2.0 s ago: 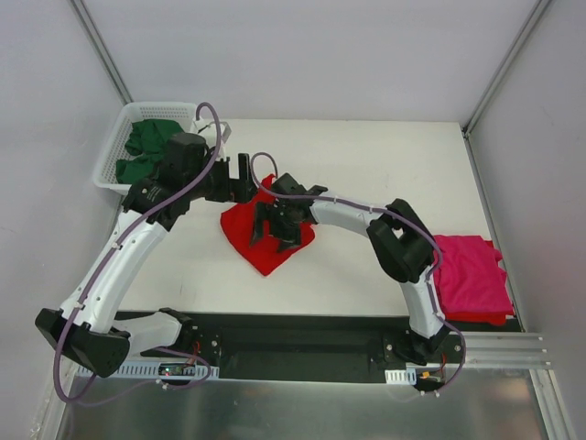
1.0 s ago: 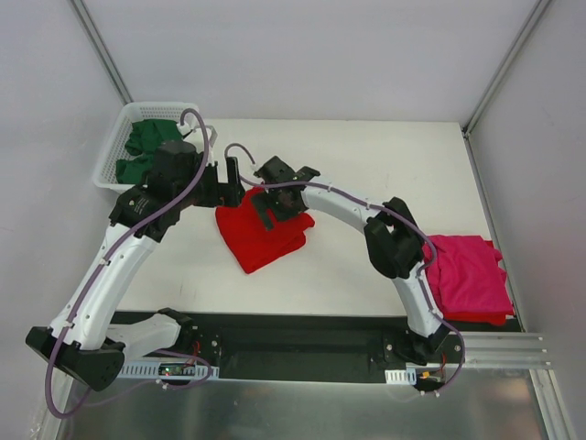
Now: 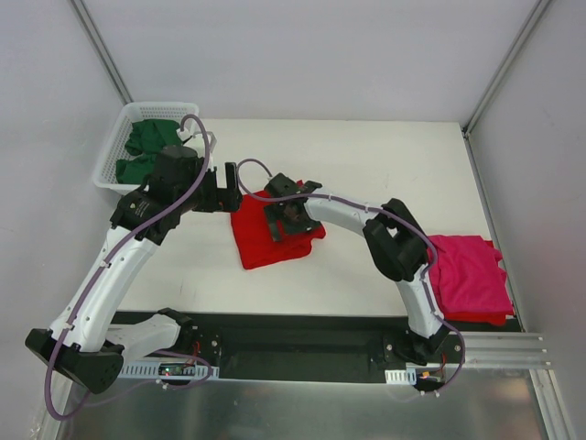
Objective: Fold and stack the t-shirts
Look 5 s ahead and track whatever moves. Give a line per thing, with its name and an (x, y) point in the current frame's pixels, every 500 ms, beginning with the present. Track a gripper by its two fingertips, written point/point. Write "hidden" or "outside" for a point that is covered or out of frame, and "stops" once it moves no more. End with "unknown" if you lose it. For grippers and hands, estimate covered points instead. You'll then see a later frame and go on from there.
folded red t-shirt: (275, 226) (286, 229) (312, 223) (312, 226) (310, 226) (309, 226) (309, 226) (297, 226) (272, 226) (244, 233) (247, 235)
robot's left gripper: (206, 194)/(242, 197) (206, 196)/(242, 199) (206, 196)/(242, 199) (206, 196)/(241, 199) (201, 205)/(237, 208) (202, 208)/(238, 212) (203, 209)/(238, 213) (203, 208)/(238, 213) (201, 208)/(236, 212) (200, 208)/(236, 212) (204, 217)/(239, 217)
robot's right gripper: (281, 240)/(307, 232) (293, 241)/(316, 224) (331, 229)/(343, 204) (318, 212)/(348, 204) (280, 219)/(307, 229) (294, 203)/(318, 220) (303, 207)/(323, 227) (288, 211)/(312, 224) (256, 224)/(284, 229) (228, 225)/(254, 228) (249, 222)/(277, 224)

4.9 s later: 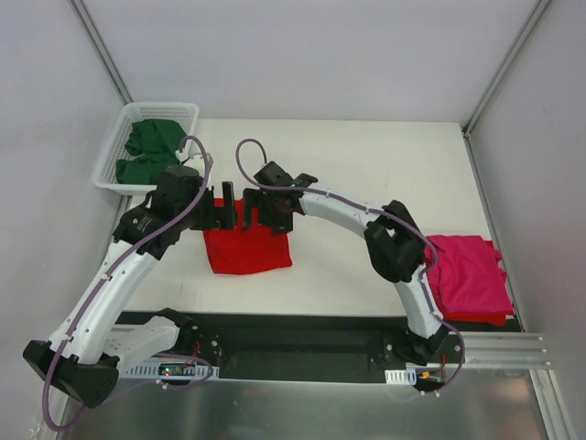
robot's left gripper: (202, 214)/(237, 216) (221, 226)/(254, 224) (242, 224)/(273, 223) (235, 242)/(266, 242) (236, 246)/(268, 246) (244, 233)/(276, 237) (229, 184)/(264, 192) (258, 196)/(294, 195) (219, 191)/(254, 186) (203, 183)/(234, 192) (198, 205)/(228, 214)
robot's right gripper: (243, 231)/(270, 234) (299, 193)/(330, 194) (372, 245)/(405, 248) (402, 255)/(433, 266) (436, 259)/(468, 276) (436, 252)/(468, 270) (418, 203)/(447, 217) (331, 197)/(360, 197) (345, 174)/(378, 174) (351, 178)/(386, 177) (361, 184)/(396, 184)

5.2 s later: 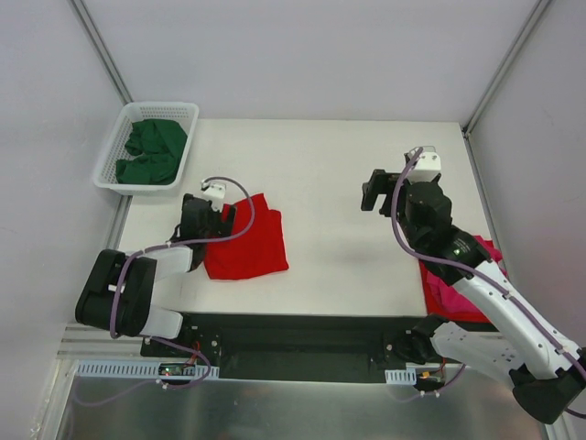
robot's left gripper: (195, 211)/(225, 219) (181, 218)/(213, 220) stops
robot's right gripper: (364, 184)/(399, 185) (356, 188)/(390, 187) (350, 192)/(383, 190) (344, 192)/(378, 187) (401, 125)/(440, 122) (482, 178)/(524, 189) (452, 196)/(489, 202) (449, 226)/(484, 229) (466, 250)/(502, 254) (462, 270)/(492, 273) (461, 276)/(490, 276)

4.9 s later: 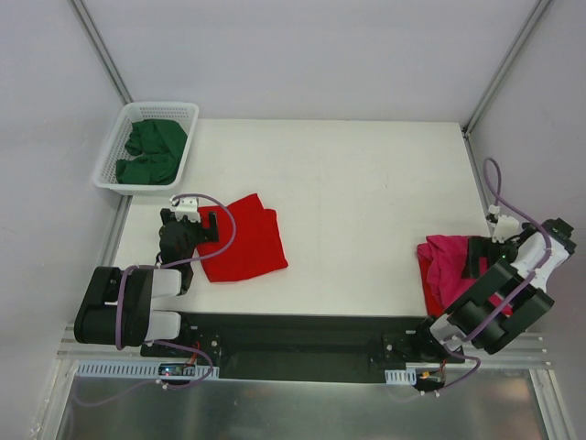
stack of folded pink and red t-shirts: (466, 278) (466, 278) (465, 277) (438, 259) (412, 240) (402, 235) (393, 229) (381, 223) (367, 216) (353, 209) (335, 203)
robot's right gripper: (463, 275)/(493, 276) (459, 282)/(489, 278) (452, 283)/(481, 281) (424, 258)/(452, 252) (401, 240)/(429, 235) (399, 242)/(427, 241) (383, 232)/(408, 228) (373, 228)/(398, 222) (355, 220)/(379, 214) (341, 211)/(364, 205) (322, 207)/(346, 201)

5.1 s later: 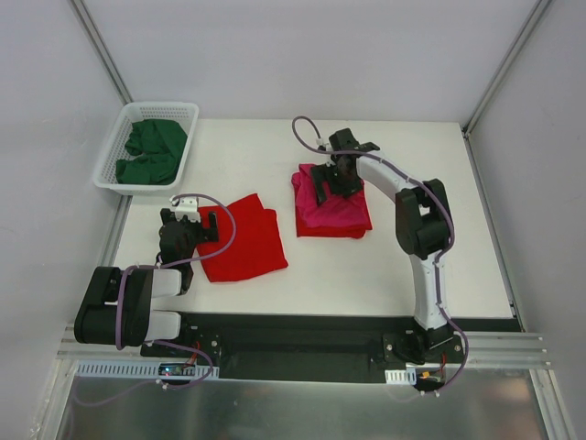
stack of folded pink and red t-shirts: (331, 202) (325, 196) (321, 188) (321, 183) stops
robot's left gripper: (182, 215)/(214, 217) (182, 215)/(214, 217) (182, 215)/(214, 217) (182, 215)/(214, 217) (182, 215)/(214, 217) (182, 215)/(214, 217) (182, 215)/(214, 217) (182, 215)/(214, 217) (176, 167)/(206, 173) (202, 239)/(216, 231) (195, 227)/(207, 216)
robot's right gripper: (319, 204)/(342, 198) (313, 199)/(337, 193) (310, 190)/(334, 185) (311, 184)/(335, 178) (314, 183)/(338, 177) (323, 156)/(350, 148) (317, 217)/(334, 207) (289, 232)/(304, 207) (300, 233)/(318, 213) (274, 236)/(293, 229) (269, 248)/(285, 245)

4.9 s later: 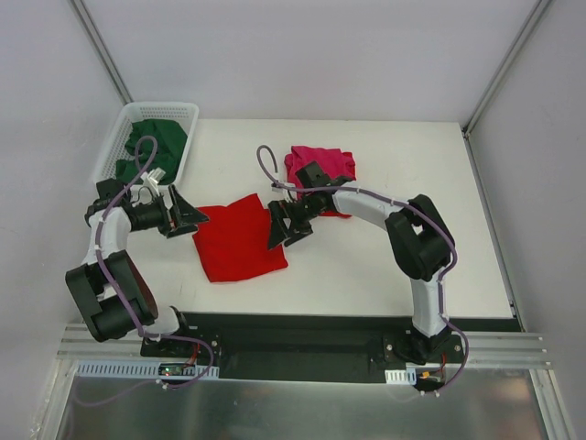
robot's left gripper: (197, 225)/(208, 215) (191, 245)/(205, 227) (198, 246)/(206, 227) (204, 255)/(210, 235) (192, 242)/(202, 224) (190, 257)/(202, 235) (200, 260)/(208, 235) (205, 257)/(211, 234) (208, 257)/(215, 234) (211, 254)/(218, 232) (213, 253)/(219, 239)
robot's right gripper: (269, 248)/(284, 245) (269, 244)/(287, 239) (269, 246)/(287, 240) (267, 244)/(285, 238) (273, 244)/(293, 238) (277, 244)/(298, 237) (268, 234)/(286, 232) (254, 246)/(270, 243) (272, 243)/(293, 237) (265, 241)/(283, 236) (268, 244)/(278, 241)

